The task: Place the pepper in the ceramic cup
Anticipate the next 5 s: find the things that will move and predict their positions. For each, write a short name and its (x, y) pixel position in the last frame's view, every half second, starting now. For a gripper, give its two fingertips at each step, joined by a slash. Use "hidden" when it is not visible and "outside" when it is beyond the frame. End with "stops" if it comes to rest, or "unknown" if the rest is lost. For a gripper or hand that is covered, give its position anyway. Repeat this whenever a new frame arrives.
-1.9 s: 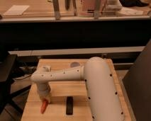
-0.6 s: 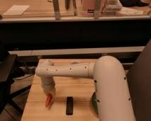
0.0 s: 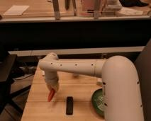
red chili pepper: (51, 95) (56, 89) (59, 84) (62, 78) (64, 74) (67, 71) (69, 67) (71, 66) (71, 65) (72, 64) (72, 63)
robot's right gripper: (52, 93)/(51, 93) (57, 87)/(56, 87) (60, 82)/(59, 82) (63, 77)/(62, 77) (66, 74)/(65, 73) (70, 69)/(69, 69) (72, 67)/(71, 66) (73, 66)/(72, 65) (74, 65)/(73, 64) (75, 64)/(74, 63) (75, 63)/(75, 63)

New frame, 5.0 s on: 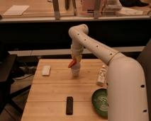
red chili pepper: (72, 63) (73, 63) (73, 62) (73, 62) (74, 61) (74, 61) (74, 61) stops
robot's right gripper: (75, 63)/(75, 63) (76, 62)/(75, 62) (76, 62)/(76, 61) (77, 61)/(76, 61) (77, 61)/(76, 60) (78, 62)/(75, 59) (79, 62)/(75, 59) (78, 62)/(76, 60) (78, 61)/(77, 60) stops

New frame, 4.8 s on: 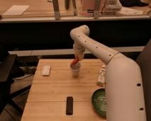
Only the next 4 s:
robot's right gripper: (78, 61)/(77, 60) (79, 61)/(77, 60) (79, 61)/(78, 60) (79, 61)/(78, 60) (79, 61)/(78, 60) (80, 62)/(77, 60) (80, 63)/(76, 59) stops

